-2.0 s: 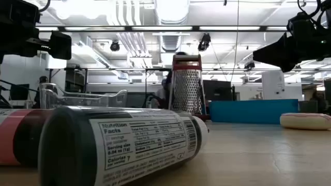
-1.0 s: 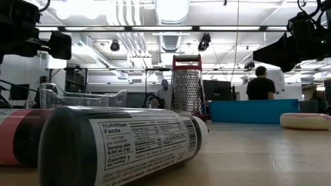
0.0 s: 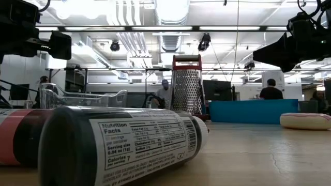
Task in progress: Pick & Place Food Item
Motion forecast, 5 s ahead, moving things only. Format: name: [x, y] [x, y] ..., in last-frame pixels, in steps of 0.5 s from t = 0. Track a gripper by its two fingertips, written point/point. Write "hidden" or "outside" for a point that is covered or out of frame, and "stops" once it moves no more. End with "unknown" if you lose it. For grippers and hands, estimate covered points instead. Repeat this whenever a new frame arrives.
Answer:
robot's left gripper: [70, 42]/[32, 33] [70, 42]/[32, 33] [71, 41]/[34, 34] [76, 36]/[44, 26] [84, 31]/[62, 15] [83, 30]/[58, 13] [83, 30]/[58, 12] [79, 19]/outside outside outside outside

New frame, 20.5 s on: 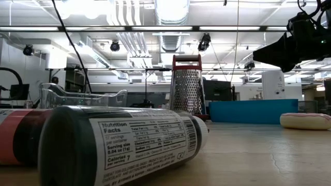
robot's left gripper: outside outside outside outside outside [42, 60]/[70, 77] [62, 63]/[88, 71] [25, 40]/[71, 59] outside/[69, 42] outside/[31, 5] outside

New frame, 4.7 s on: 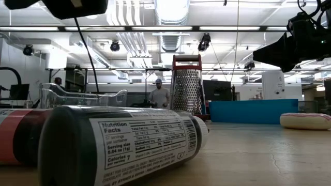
dark bottle with red label: [19, 137] [19, 137] [19, 137] [16, 138] [18, 137] [20, 135] [20, 123] [12, 85] [4, 47] hidden hidden
robot's left gripper: outside/[12, 1] outside outside/[24, 110] outside/[16, 140] outside/[22, 148] outside/[15, 146] outside/[18, 134] outside/[31, 94] outside outside outside

